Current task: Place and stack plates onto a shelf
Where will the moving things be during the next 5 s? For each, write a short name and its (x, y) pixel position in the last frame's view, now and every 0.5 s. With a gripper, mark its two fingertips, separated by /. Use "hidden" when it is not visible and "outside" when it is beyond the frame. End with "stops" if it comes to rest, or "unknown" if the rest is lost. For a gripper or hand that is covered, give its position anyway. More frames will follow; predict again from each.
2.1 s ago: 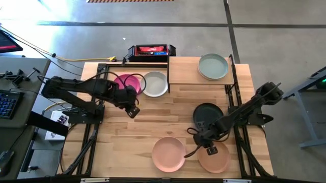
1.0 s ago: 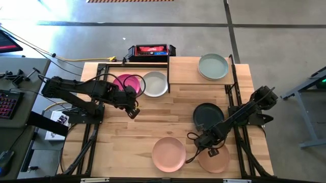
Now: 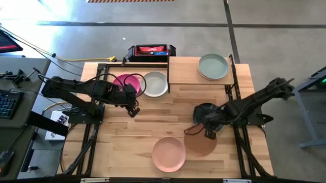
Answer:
terracotta plate: (200, 141) (200, 106) (206, 75) (211, 67) (214, 62) (214, 61) (214, 63) (213, 64) stops
robot's left gripper: (134, 101)/(136, 103) (134, 94)/(136, 97) (134, 91)/(135, 95) (134, 93)/(135, 96) (134, 89)/(135, 93) (133, 87)/(134, 90) (133, 87)/(134, 90) (133, 87)/(134, 90) (133, 87)/(134, 90) (133, 87)/(134, 90) (134, 90)/(135, 94)
robot's right gripper: (205, 125)/(205, 125) (209, 95)/(209, 95) (222, 74)/(222, 74) (232, 65)/(232, 65) (228, 61)/(228, 61) (229, 63)/(229, 63) (228, 65)/(228, 65) (229, 65)/(230, 65) (229, 65)/(230, 65) (227, 66)/(230, 67) (215, 76)/(218, 76)

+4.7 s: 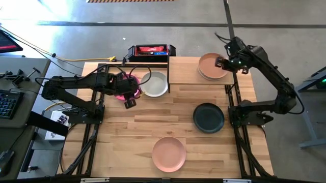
robot's left gripper: (134, 89)/(135, 92) (134, 93)/(135, 96) (137, 94)/(137, 97) (138, 92)/(139, 95) (143, 97)/(143, 99) (143, 100)/(143, 103) (129, 99)/(129, 102) (129, 97)/(130, 99) (130, 96)/(131, 98) stops
robot's right gripper: (223, 69)/(225, 70) (211, 82)/(214, 82) (207, 94)/(210, 93) (206, 96)/(208, 95) (206, 95)/(208, 94) (206, 94)/(208, 92) stops

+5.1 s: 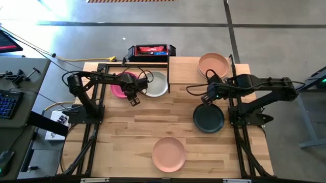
magenta plate: (125, 85) (125, 85) (126, 86) (131, 81) (144, 78) (148, 82) (152, 85) (153, 85) (153, 85) (155, 85) (157, 85)
robot's left gripper: (129, 94)/(131, 97) (129, 97)/(129, 97) (128, 98)/(128, 98) (128, 95)/(128, 95) (135, 90)/(135, 90) (137, 93)/(137, 93) (138, 93)/(138, 93) (139, 93)/(139, 93) (141, 94)/(141, 94) (143, 93)/(142, 95) (142, 88)/(141, 92)
robot's right gripper: (206, 93)/(208, 91) (204, 92)/(206, 91) (199, 88)/(201, 86) (194, 84)/(197, 81) (182, 77)/(185, 75) (169, 82)/(173, 80) (168, 85)/(171, 84) (168, 85)/(169, 85) (169, 85)/(169, 85) (170, 84)/(170, 84) (172, 82)/(172, 82)

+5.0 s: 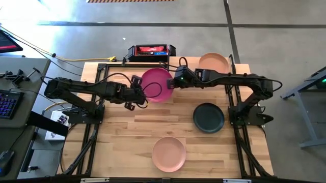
magenta plate: (157, 85) (167, 77) (180, 70) (184, 68) (180, 69) (184, 69) stops
robot's right gripper: (172, 82)/(172, 82) (181, 74)/(181, 74) (195, 67)/(195, 67) (199, 66)/(199, 66) (195, 68)/(195, 68) (199, 69)/(199, 69) (199, 68)/(199, 68) (199, 69)/(201, 69) (196, 71)/(200, 72) (198, 70)/(202, 71) (194, 88)/(198, 87)

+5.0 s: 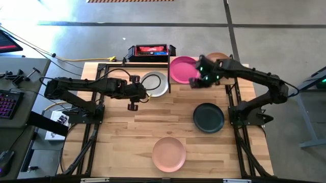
dark teal plate: (208, 118) (208, 118) (208, 118) (208, 118) (208, 118) (208, 118) (209, 118) (207, 118) (205, 113) (199, 100) (190, 79)
robot's right gripper: (194, 88)/(198, 87) (193, 113)/(196, 112) (193, 124)/(196, 122) (193, 126)/(196, 124) (194, 126)/(197, 124) (195, 127)/(198, 125) (198, 127)/(198, 127) (197, 125)/(197, 125) (198, 120)/(198, 120) (197, 112)/(197, 112) (191, 94)/(191, 94)

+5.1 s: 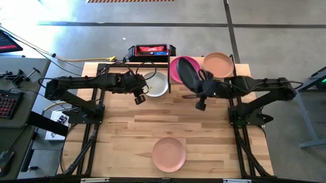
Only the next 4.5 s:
dark teal plate: (188, 74) (187, 68) stops
robot's left gripper: (142, 85)/(144, 89) (142, 85)/(144, 89) (142, 86)/(144, 89) (142, 86)/(144, 89) (142, 86)/(144, 89) (142, 86)/(144, 89) (142, 86)/(144, 89) (144, 90)/(144, 94) (146, 92)/(145, 96) (146, 94)/(145, 98)
robot's right gripper: (191, 90)/(191, 90) (190, 81)/(190, 81) (191, 81)/(191, 81) (193, 80)/(193, 80) (193, 80)/(193, 79) (195, 80)/(195, 76) (195, 85)/(195, 82) (194, 93)/(195, 90) stops

